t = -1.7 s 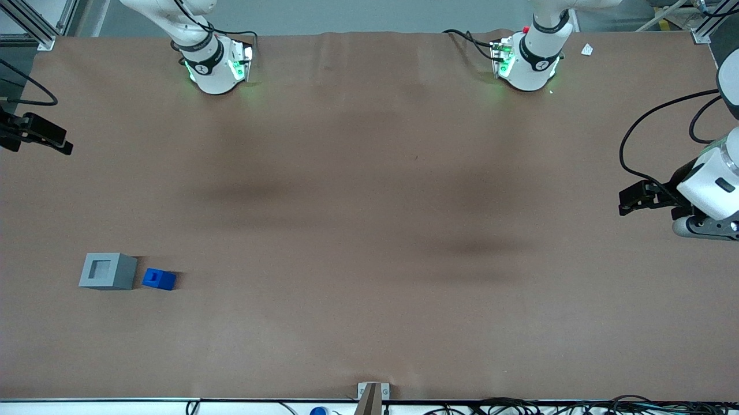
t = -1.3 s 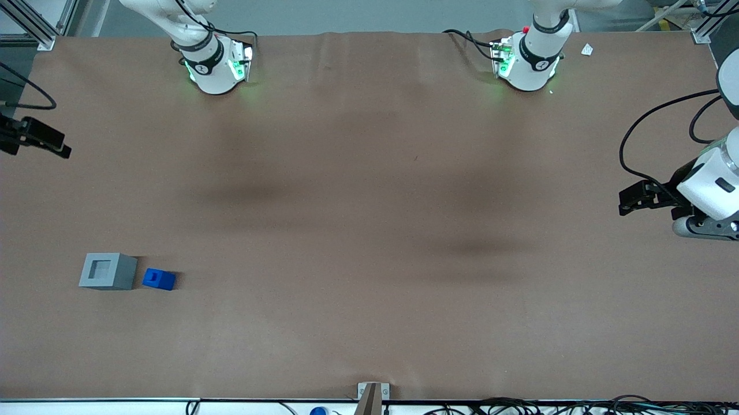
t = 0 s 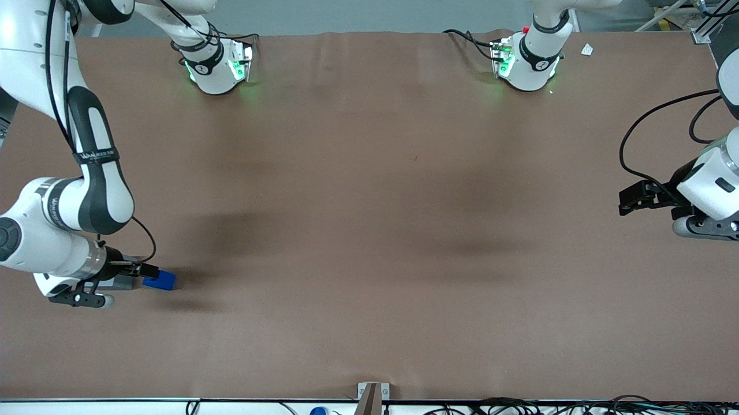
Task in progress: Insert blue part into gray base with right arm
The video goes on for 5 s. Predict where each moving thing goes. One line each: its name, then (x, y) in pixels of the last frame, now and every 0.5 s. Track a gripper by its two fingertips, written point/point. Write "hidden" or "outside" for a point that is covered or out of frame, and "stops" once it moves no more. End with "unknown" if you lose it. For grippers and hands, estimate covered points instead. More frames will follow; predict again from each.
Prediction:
blue block part: (159, 279) (160, 280) (160, 281) (143, 277) (97, 268) stops
gripper: (125, 271)/(156, 275) (135, 273)/(164, 278) (146, 275)/(167, 278) (142, 272)/(158, 275) (83, 265)/(101, 264) (81, 269)/(99, 268) stops

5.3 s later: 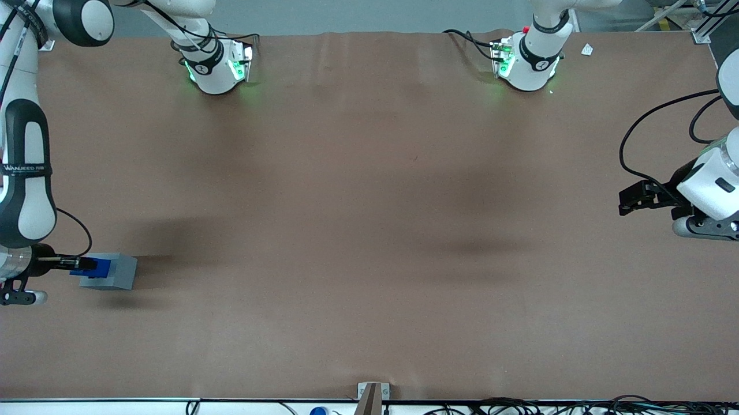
blue block part: (91, 267) (91, 270) (91, 272) (88, 272) (84, 273) (85, 273) (82, 276) (78, 280) (76, 283) (76, 280) (84, 273)
gripper: (78, 264)/(95, 265) (79, 270)/(96, 271) (78, 271)/(96, 271) (75, 273)/(93, 273) (72, 273)/(89, 273) (74, 272)/(91, 271) (68, 275)/(85, 274) (64, 281)/(82, 280) (62, 285)/(81, 283) (63, 279)/(81, 278) (73, 271)/(91, 270)

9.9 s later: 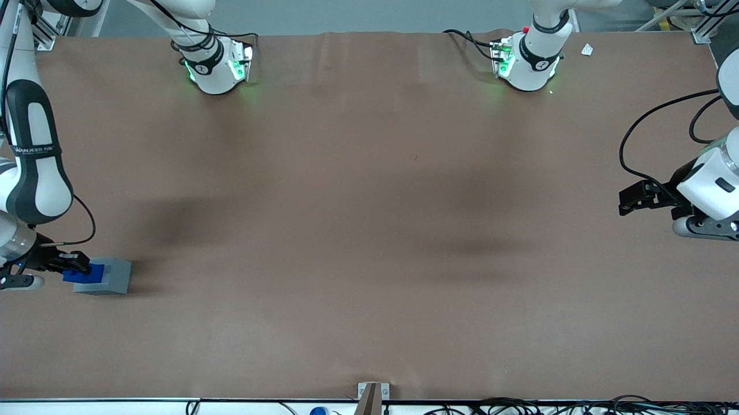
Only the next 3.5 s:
gripper: (70, 272)/(89, 272) (74, 274)/(92, 273) (75, 274)/(93, 273) (76, 275)/(94, 274) (74, 276)/(93, 275) (51, 260)/(83, 259) (16, 203)/(56, 206) (23, 175)/(69, 180)

